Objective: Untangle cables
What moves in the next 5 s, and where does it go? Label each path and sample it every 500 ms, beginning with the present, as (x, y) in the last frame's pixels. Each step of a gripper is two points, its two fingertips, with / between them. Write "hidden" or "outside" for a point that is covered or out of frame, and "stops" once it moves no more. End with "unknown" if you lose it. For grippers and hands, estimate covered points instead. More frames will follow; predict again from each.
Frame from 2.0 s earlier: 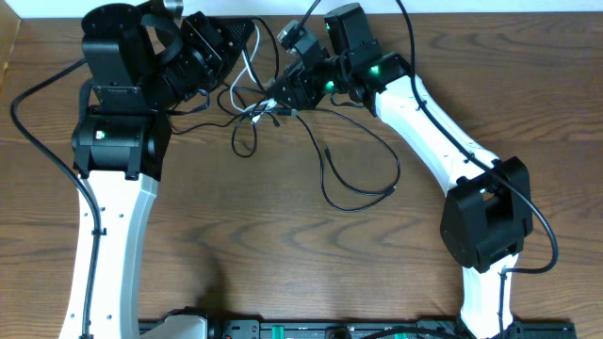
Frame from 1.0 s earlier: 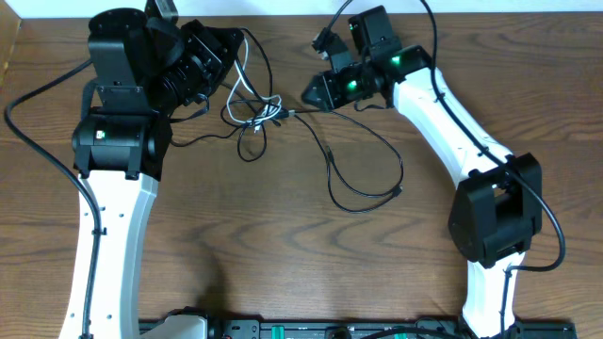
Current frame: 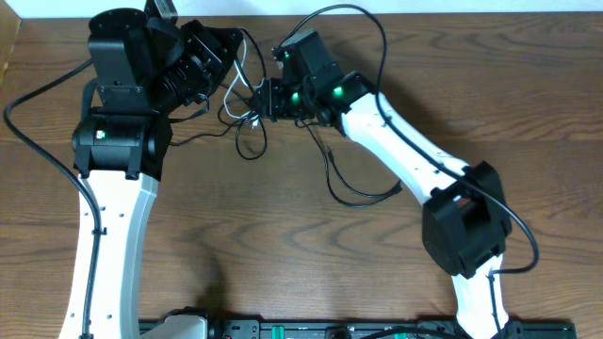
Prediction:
white cable: (241, 90) (240, 96) (273, 82) (254, 111) (280, 122) (305, 133) (331, 138) (356, 122) (358, 123) stops
long black cable: (323, 137) (318, 134) (339, 127) (320, 135) (331, 143) (342, 151) (355, 157) (377, 151) (379, 151) stops
short black cable: (226, 124) (226, 126) (245, 134) (226, 146) (228, 148) stops
robot's left gripper: (238, 36)/(239, 34) (237, 36)/(238, 34) (201, 28)/(202, 26) (174, 39)/(176, 37) (176, 59)/(180, 54) (187, 83)/(204, 73) (206, 87)/(227, 78) (227, 90)/(250, 86) (289, 111)/(311, 113) (318, 138)/(341, 143) (341, 158)/(360, 162)
robot's right gripper: (251, 104)/(269, 106) (268, 118)/(268, 119) (357, 127)/(357, 127) (355, 132)/(355, 132) (373, 103)/(373, 103) (384, 93)/(384, 93) outside outside outside (459, 1)/(459, 1) (455, 9)/(455, 9)

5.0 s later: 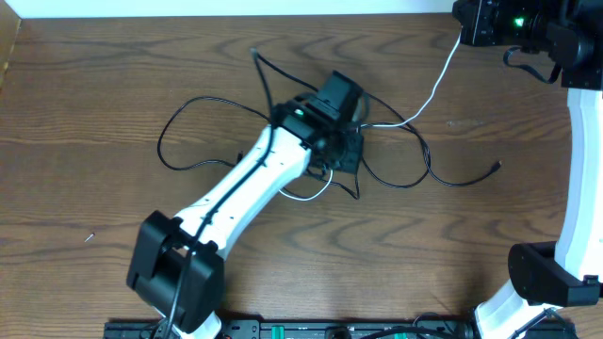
white cable: (362, 125) (362, 125) (362, 125) (348, 138) (309, 162) (301, 155) (306, 153) (305, 155) (304, 156) (312, 149) (356, 110)
long black cable: (383, 151) (383, 151) (383, 151) (373, 150) (351, 149) (353, 141) (358, 139) (356, 139) (355, 139) (352, 137) (348, 128)
robot's left gripper: (341, 158)/(360, 162) (352, 166)/(369, 170) (354, 169)/(369, 174) (343, 136)/(345, 136) (279, 84)/(281, 84) (288, 57)/(290, 57) (299, 55)/(301, 55) (285, 51)/(287, 51) (292, 55)/(294, 54) (292, 56)/(294, 55) (260, 66)/(262, 66)
robot's right gripper: (455, 9)/(455, 9) (455, 11)/(455, 11) (455, 12)/(455, 12) (472, 27)/(472, 27) (441, 65)/(478, 70) (394, 65)/(432, 59) (357, 85)/(383, 71) (318, 92)/(331, 81) (285, 97)/(307, 101) (286, 120)/(291, 121) (331, 102)/(331, 102)

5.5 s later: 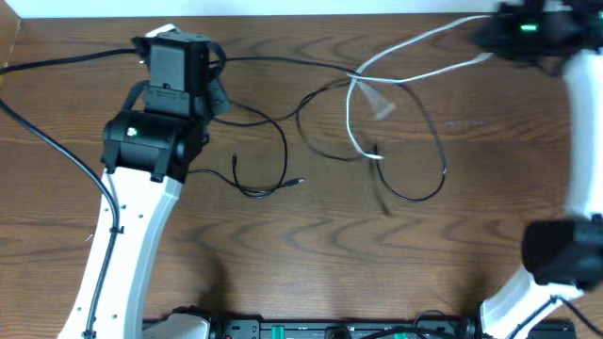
white cable: (400, 71) (481, 58) (481, 80) (524, 127) hidden (532, 47) (565, 47) (581, 71) (587, 78) stops
long black cable: (344, 118) (316, 132) (316, 132) (312, 128) (231, 155) (231, 155) (231, 155) (231, 155) (249, 152) (284, 140) (310, 129)
robot's left gripper: (189, 85)/(191, 84) (159, 88)/(161, 87) (159, 89)/(161, 88) (136, 92)/(138, 91) (136, 93)/(138, 93) (159, 91)/(161, 90) (160, 91)/(162, 90) (163, 88)/(164, 87) (234, 45)/(237, 45) (303, 24)/(305, 25) (320, 5)/(322, 5)
robot's right gripper: (494, 35)/(494, 35) outside outside outside outside outside outside (601, 32)/outside (515, 37)/(542, 57) (457, 43)/(483, 52) (421, 41)/(446, 33)

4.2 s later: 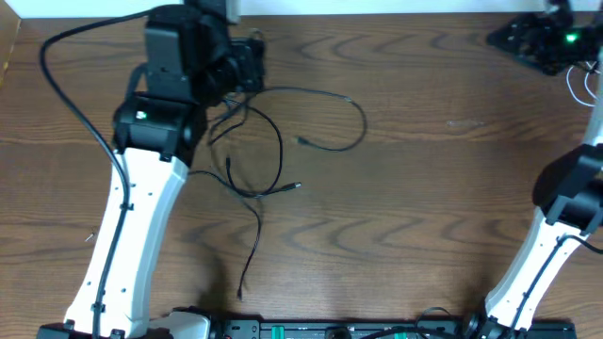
long black cable: (269, 146) (294, 135) (320, 125) (323, 122) (312, 122) (298, 130) (285, 139) (304, 135) (331, 127) (357, 119) (457, 118)
robot's left gripper: (267, 45)/(269, 45) (315, 19)/(317, 20) outside outside outside outside outside outside outside (225, 35)/(228, 34) (208, 51)/(251, 33)
robot's right gripper: (483, 40)/(509, 55) (451, 40)/(476, 43) (391, 52)/(416, 40) (376, 59)/(413, 57) (318, 83)/(343, 93) (276, 85)/(298, 102) (249, 92)/(265, 104) (236, 104)/(252, 114) (269, 138)/(269, 138) (356, 104)/(356, 104) (523, 29)/(523, 29)

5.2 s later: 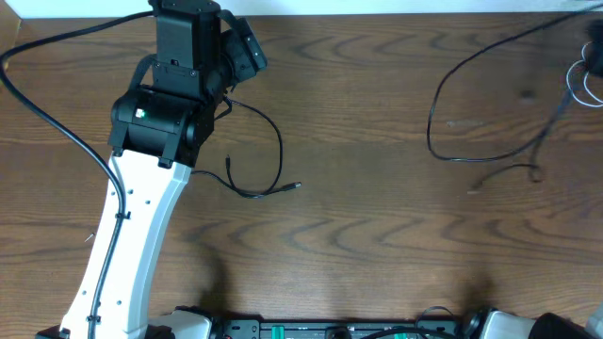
long black cable: (504, 118) (575, 137) (566, 145) (562, 151) (564, 151) (568, 152) stops
short black cable: (228, 154) (228, 154) (228, 154) (228, 154) (228, 154) (228, 154) (228, 154) (228, 154) (228, 154) (229, 155) (243, 135)
robot's left gripper: (207, 51)/(251, 33) (207, 51)/(251, 33) (207, 49)/(251, 31) (207, 49)/(251, 31) (206, 47)/(252, 34) (156, 78)/(200, 62) (107, 98)/(149, 74) stops
robot's right gripper: outside outside outside outside (549, 75)/(588, 93) (376, 77)/(411, 69) (286, 151)/(308, 124) (271, 193)/(269, 157) (272, 203)/(267, 174) (284, 192)/(282, 174) (292, 176)/(292, 176)

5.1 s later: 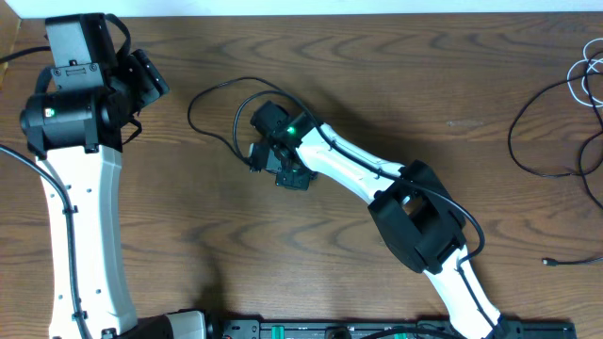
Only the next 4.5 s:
short black cable: (247, 130) (266, 121) (321, 104) (440, 96) (583, 88) (591, 102) (584, 105) (584, 105) hidden hidden
robot's right gripper: (293, 175)/(293, 175) (296, 146)/(296, 146) (393, 58)/(393, 58) outside outside outside (526, 61)/(571, 70) (444, 63)/(501, 54) (425, 69)/(485, 55) (430, 59)/(492, 39)

